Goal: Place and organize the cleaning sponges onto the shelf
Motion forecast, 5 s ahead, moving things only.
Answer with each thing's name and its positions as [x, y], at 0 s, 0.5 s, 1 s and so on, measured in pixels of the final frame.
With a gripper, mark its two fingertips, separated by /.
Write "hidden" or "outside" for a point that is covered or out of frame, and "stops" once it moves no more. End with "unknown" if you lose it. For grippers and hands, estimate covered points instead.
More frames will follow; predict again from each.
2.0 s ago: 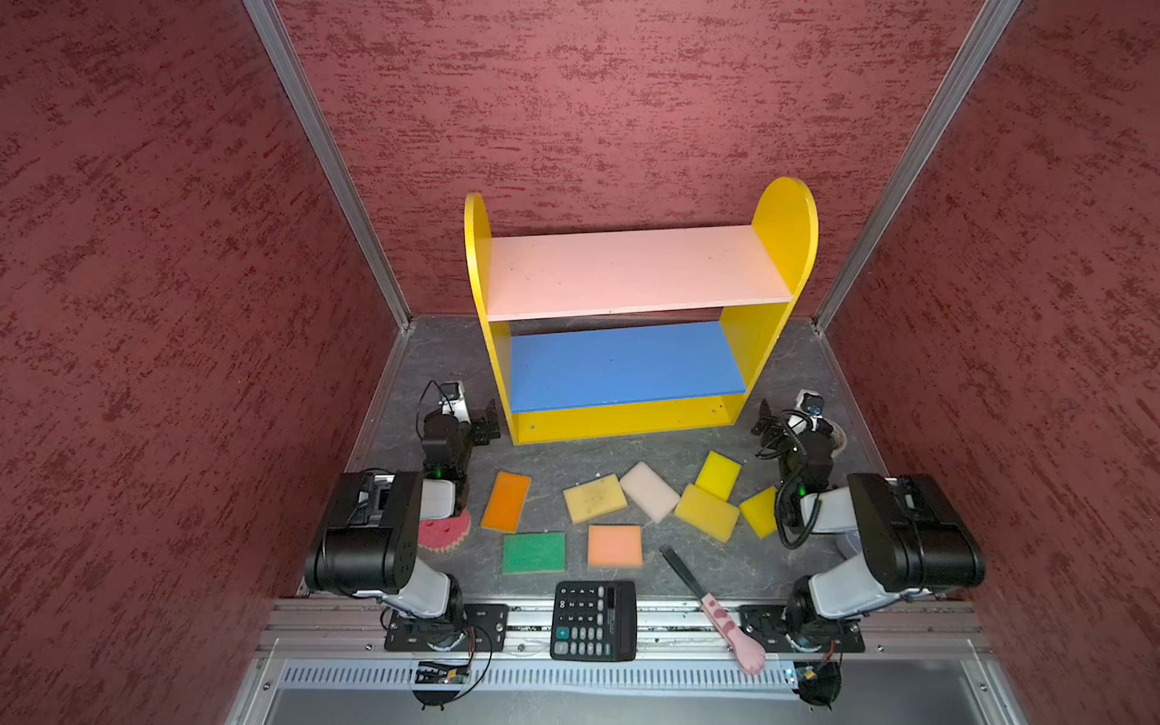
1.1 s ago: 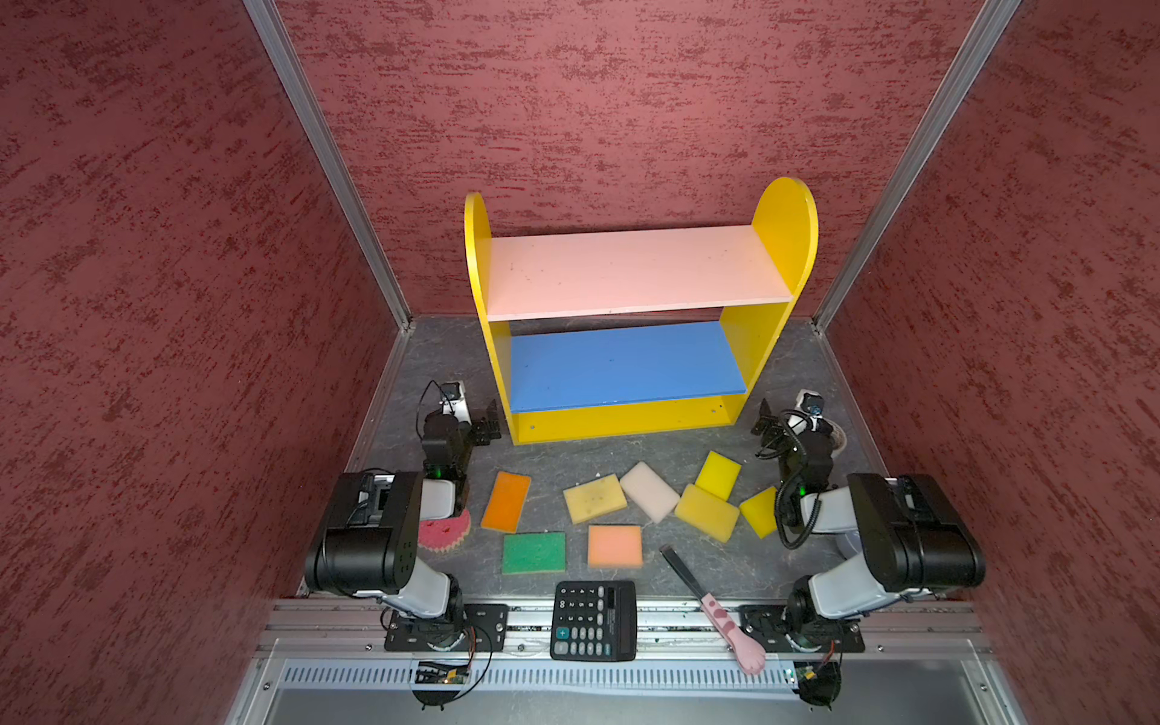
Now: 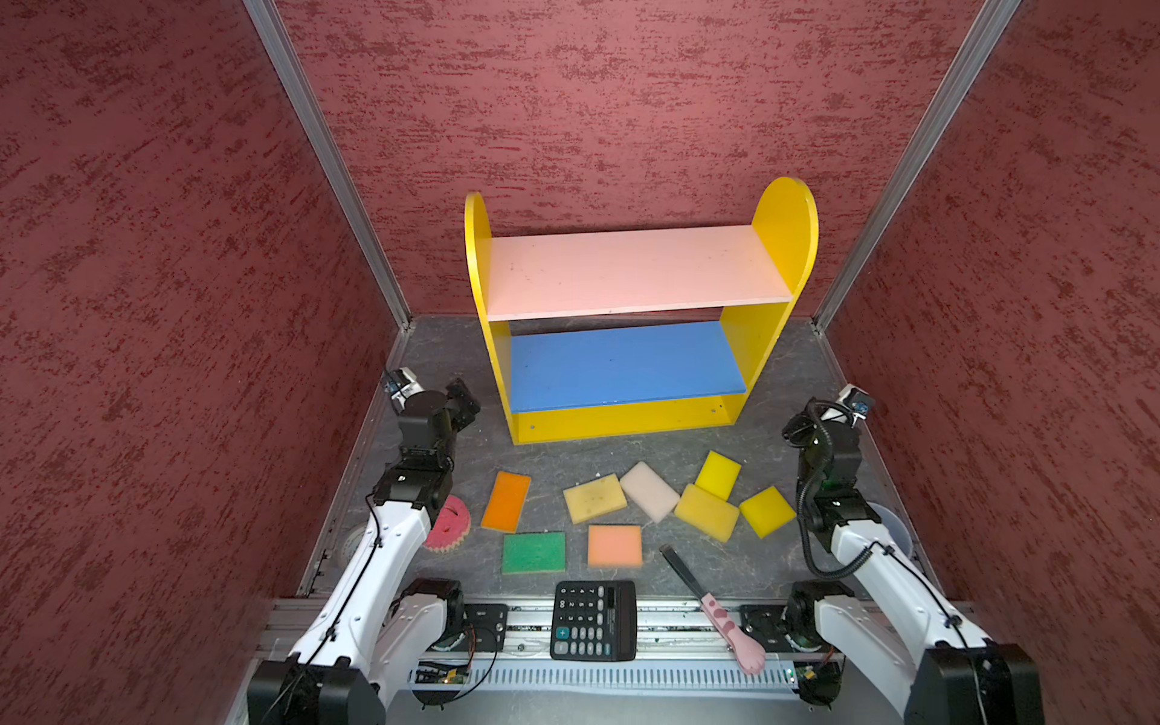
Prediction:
yellow shelf with pink and blue boards: [636, 323] [636, 323] [642, 318] [649, 301] [651, 290] stops
pale yellow sponge with orange backing: [594, 498] [594, 498] [594, 498] [594, 498] [594, 498] [594, 498] [594, 498] [594, 498] [592, 496] [576, 477] [558, 444]
robot's left gripper: [431, 404]/[461, 382] [501, 453]/[502, 453] [522, 437]/[522, 436] [530, 412]/[530, 411] [534, 398]/[534, 398] [539, 409]/[539, 409] [516, 435]/[536, 426] [487, 431]/[514, 411] [484, 436]/[510, 414] [496, 442]/[522, 420] [496, 439]/[521, 419]
robot's right gripper: [810, 400]/[822, 406] [776, 405]/[776, 405] [756, 393]/[756, 393] [752, 379]/[752, 379] [748, 371]/[748, 371] [742, 384]/[743, 384] [700, 424]/[714, 426] [631, 481]/[647, 473] [605, 505]/[623, 497] [581, 480]/[598, 474] [573, 446]/[592, 440]

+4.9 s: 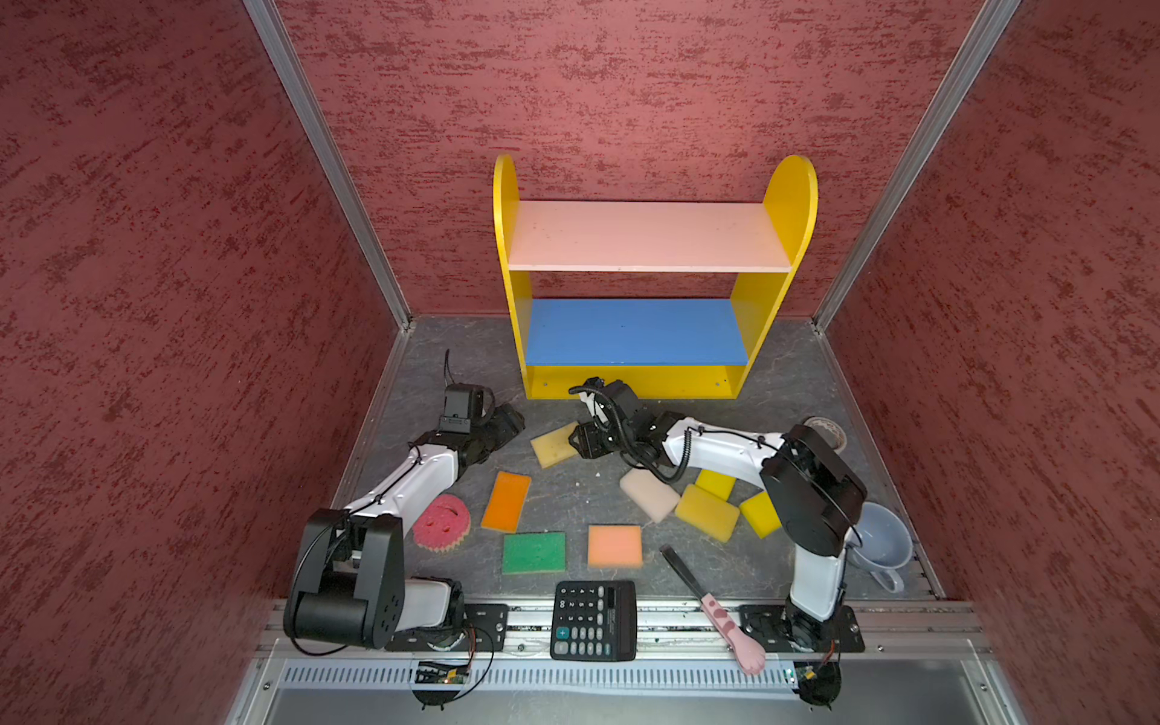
pale yellow sponge with orange backing: [558, 444] [558, 444] [570, 442] [579, 439] [578, 439] [576, 427] [573, 405] [569, 397] stops
robot's left gripper: [497, 439]/[522, 418] [524, 434]/[539, 425] [550, 439]/[559, 434] [555, 434]/[568, 426] [550, 437]/[562, 429] [542, 441]/[554, 433] [516, 434]/[527, 425] [511, 440]/[525, 428] [516, 442]/[518, 441] stops
robot's right gripper: [569, 442]/[588, 435] [571, 464]/[589, 462] [575, 439]/[590, 443] [586, 432]/[601, 436] [589, 443]/[598, 444] [592, 434]/[592, 434] [588, 399]/[588, 399] [585, 397]/[600, 396] [578, 422]/[578, 422] [568, 435]/[568, 435] [570, 419]/[570, 419]

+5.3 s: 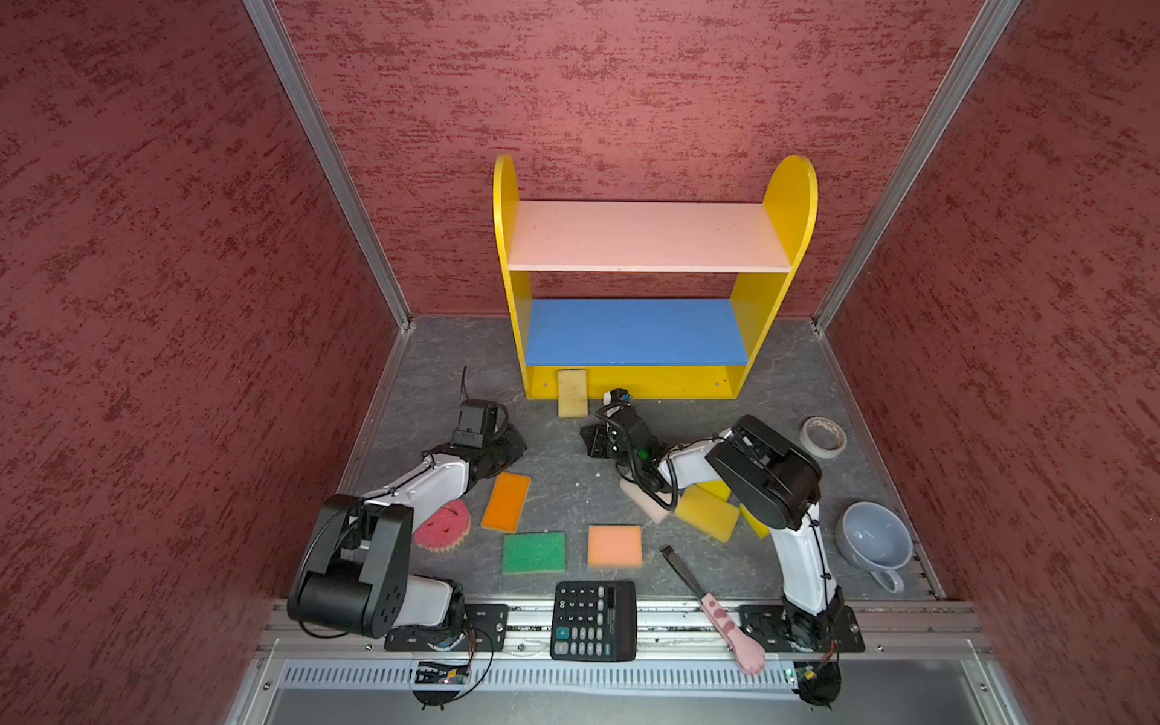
pale yellow sponge with orange backing: [573, 393] [573, 393] [573, 393] [573, 393] [573, 393] [569, 404] [560, 424] [560, 427] [560, 422] [544, 413] [543, 420]
robot's left gripper: [520, 446]/[523, 444] [527, 442]/[532, 438] [526, 442]/[532, 438] [526, 440]/[532, 435] [526, 441]/[533, 436] [518, 438]/[537, 423] [518, 421]/[546, 400] [550, 408]/[554, 405] [553, 399]/[554, 398] [535, 383]/[537, 382] [535, 389]/[537, 389]
robot's right gripper: [582, 430]/[588, 431] [574, 393]/[589, 396] [575, 388]/[589, 391] [587, 409]/[602, 412] [578, 399]/[591, 403] [583, 414]/[583, 414] [570, 433]/[570, 433] [568, 442]/[568, 442] [575, 430]/[589, 437] [585, 429]/[623, 420] [572, 434]/[592, 423]

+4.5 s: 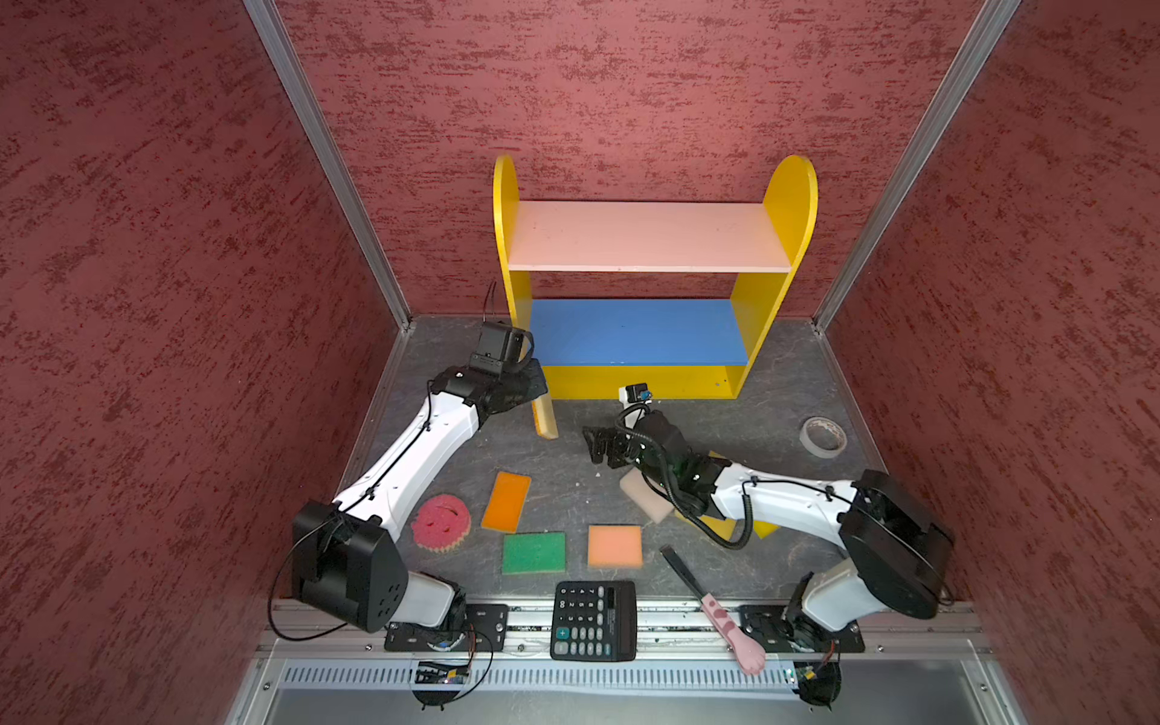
pale yellow sponge with orange backing: [544, 413] [543, 420] [542, 423] hidden [571, 430] [576, 403] [577, 385] [572, 384] [571, 384] stops
robot's left gripper: [535, 383]/[537, 382] [535, 389]/[537, 389] [537, 396]/[539, 396] [542, 401]/[544, 401] [530, 406]/[558, 397] [501, 414]/[532, 392] [534, 392]/[547, 368] [551, 374]/[558, 354] [555, 359]/[556, 358] [551, 363]/[552, 361] [547, 365]/[551, 359]
robot's right gripper: [585, 429]/[623, 420] [572, 434]/[592, 423] [531, 433]/[566, 411] [527, 427]/[556, 414] [553, 423]/[553, 423] [581, 393]/[581, 393] [575, 376]/[575, 376] [576, 372]/[575, 373] [577, 372]/[575, 376] [573, 387]/[578, 390] [567, 403]/[569, 403]

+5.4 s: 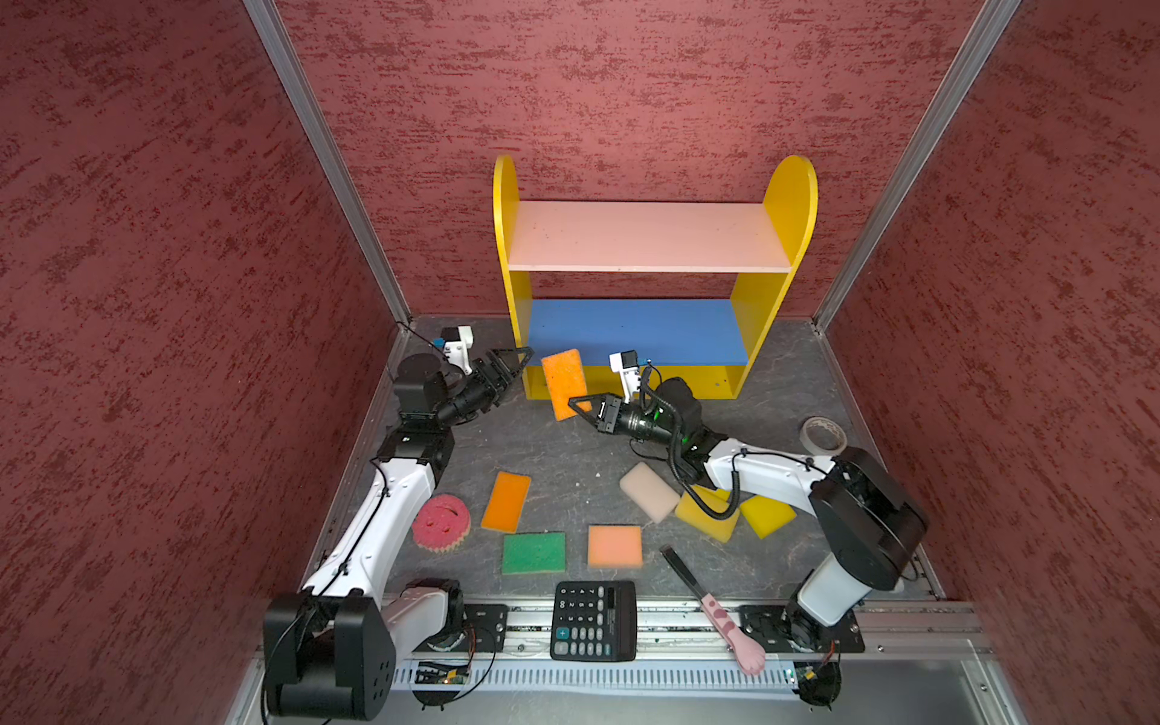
robot's left gripper: [521, 368]/[531, 351] [489, 391]/[509, 372] [485, 404]/[506, 385] [483, 406]/[505, 388] [482, 409]/[504, 390] [481, 412]/[503, 390] [482, 416]/[504, 395] [485, 429]/[507, 407] stops
robot's right gripper: [571, 400]/[571, 400] [570, 417]/[570, 417] [568, 402]/[568, 402] [563, 397]/[580, 403] [583, 398]/[602, 407] [573, 420]/[593, 427] [563, 419]/[580, 427] [568, 407]/[581, 414] [568, 412]/[579, 417] [558, 420]/[558, 420] [554, 410]/[554, 410]

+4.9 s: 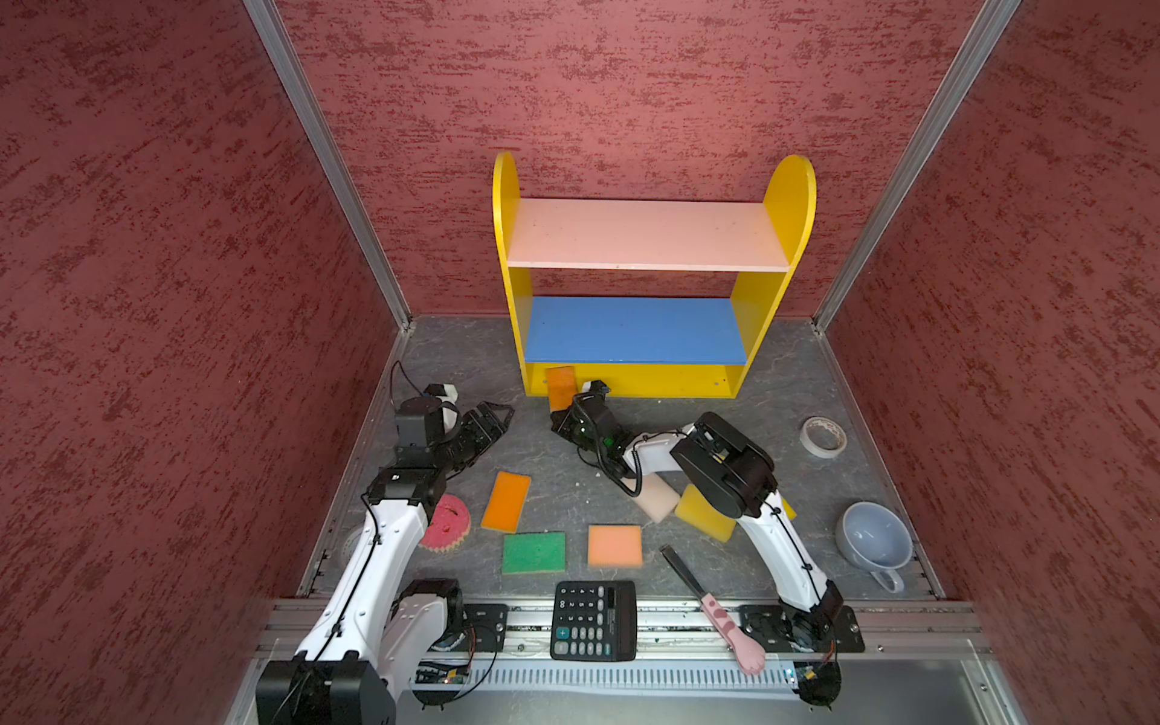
robot's left gripper: [491, 431]/[512, 409] [493, 434]/[515, 412] [493, 431]/[515, 409] [492, 432]/[515, 410] [492, 432]/[515, 410] [493, 432]/[516, 411] [495, 433]/[518, 411] [494, 433]/[518, 412] [520, 441]/[547, 422] [558, 438]/[587, 422] [593, 438]/[623, 426]
robot's right gripper: [556, 413]/[556, 413] [552, 401]/[552, 401] [563, 401]/[563, 401] [571, 398]/[571, 398] [573, 394]/[573, 394] [571, 389]/[571, 389] [569, 391]/[569, 391] [569, 419]/[569, 419] [575, 401]/[585, 404] [631, 432]/[647, 433] [682, 447]/[709, 453]

